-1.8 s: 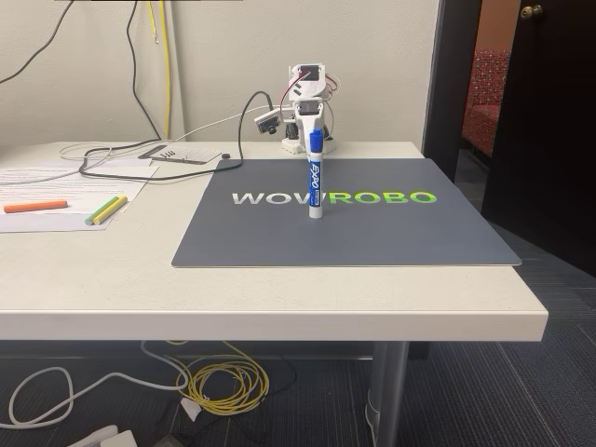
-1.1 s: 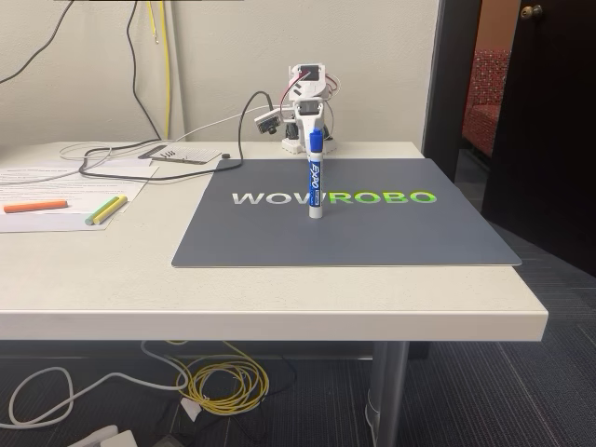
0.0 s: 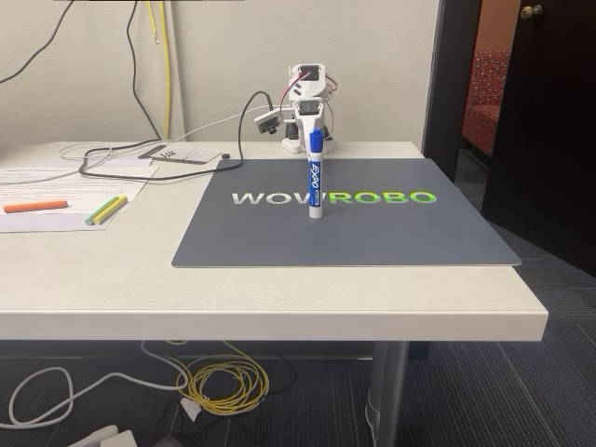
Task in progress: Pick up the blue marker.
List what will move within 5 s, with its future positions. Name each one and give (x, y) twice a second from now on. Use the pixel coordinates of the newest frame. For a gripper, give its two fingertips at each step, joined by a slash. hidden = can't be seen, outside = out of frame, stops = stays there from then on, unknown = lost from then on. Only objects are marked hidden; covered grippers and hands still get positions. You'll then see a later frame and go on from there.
gripper: (311, 163)/(309, 158) (311, 163)/(309, 158) (310, 142)/(315, 134) (307, 130)/(317, 125) (304, 151)/(315, 149) (304, 171)/(316, 168) (309, 168)/(328, 162) (312, 172)/(332, 166) (312, 175)/(333, 169) (309, 170)/(335, 165) (309, 164)/(336, 160)

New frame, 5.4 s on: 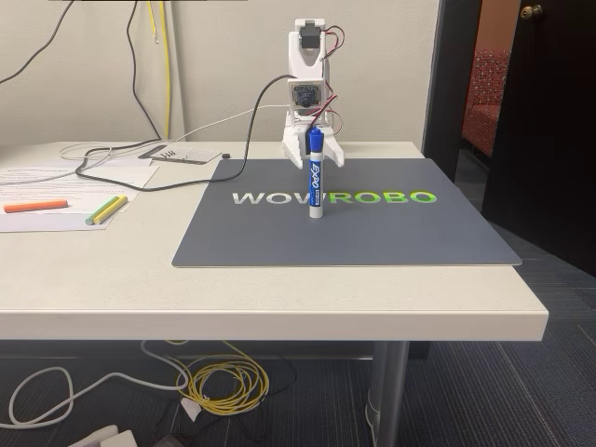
blue Expo marker: (316, 174) (316, 174) (309, 174) (306, 173) (309, 154) (315, 123) (321, 105) (324, 100) (319, 77) (315, 45) (314, 37)
gripper: (306, 168)/(334, 165) (303, 173)/(322, 170) (303, 172)/(314, 171) (303, 169)/(309, 168) (306, 158)/(311, 156) (308, 117)/(313, 114) (314, 107)/(317, 103) (321, 115)/(322, 111) (313, 92)/(314, 87) (307, 45)/(307, 39) (304, 46)/(305, 40)

